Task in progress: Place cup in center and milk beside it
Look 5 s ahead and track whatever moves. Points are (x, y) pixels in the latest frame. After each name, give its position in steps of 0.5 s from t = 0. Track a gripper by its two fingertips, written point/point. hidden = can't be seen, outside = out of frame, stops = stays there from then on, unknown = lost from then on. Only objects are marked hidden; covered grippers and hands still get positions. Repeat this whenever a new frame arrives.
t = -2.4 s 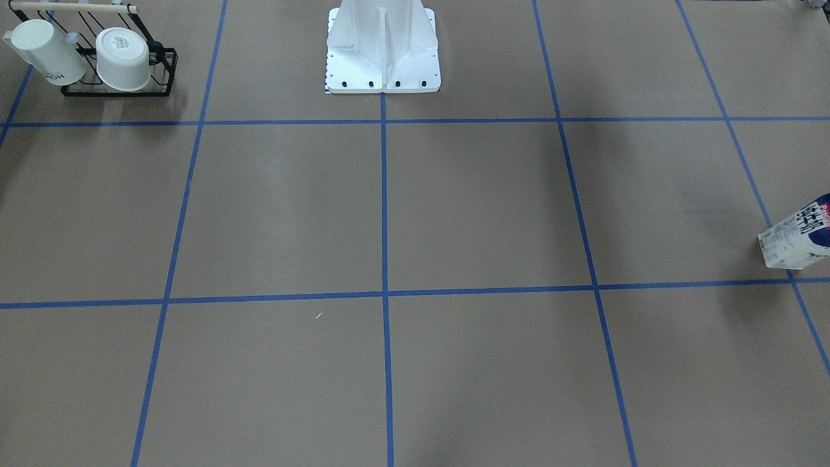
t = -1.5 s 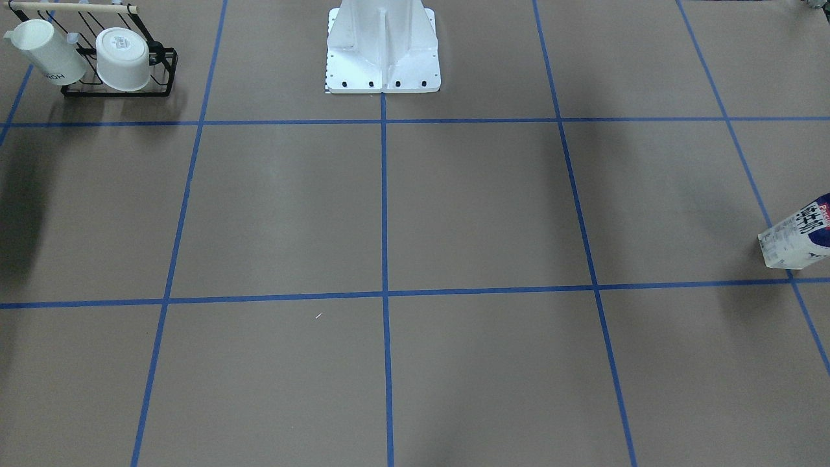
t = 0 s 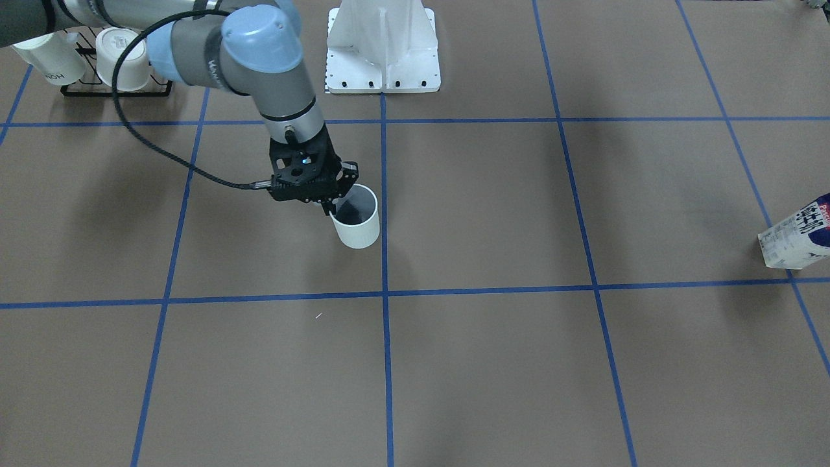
white cup with grey interior: (355, 215) (364, 205) (373, 195) (381, 185) stops
blue and white milk carton: (800, 236) (800, 236) (800, 236) (800, 236) (800, 236) (800, 236) (800, 236) (800, 236) (801, 235) (801, 235) (749, 231)
left gripper: (326, 214)/(336, 211) (311, 214)/(339, 211) (297, 215)/(341, 211) (283, 215)/(344, 210) outside outside outside outside outside outside outside

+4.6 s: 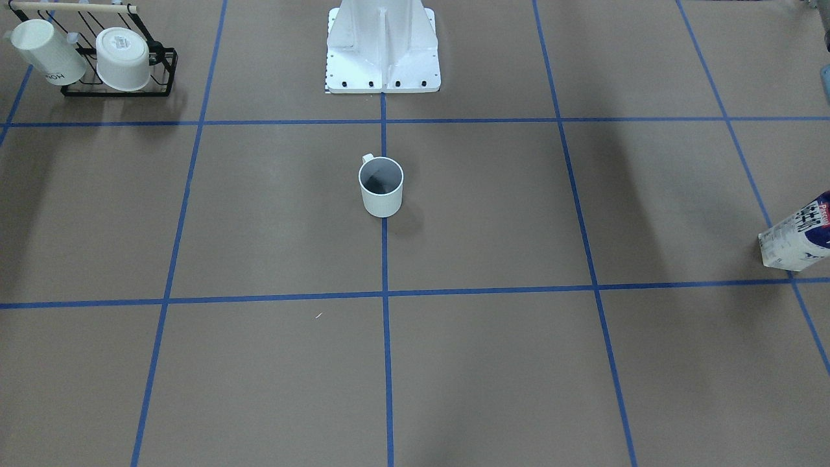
blue and white milk carton: (801, 235) (734, 230) (667, 226) (596, 219) (512, 206) (444, 184) (434, 178) stops
right gripper: outside outside outside (611, 195)/(643, 199) (515, 181)/(547, 183) (438, 162)/(469, 162) (420, 158)/(460, 161) (424, 159)/(473, 165) (469, 164)/(526, 173) (512, 169)/(575, 180) outside

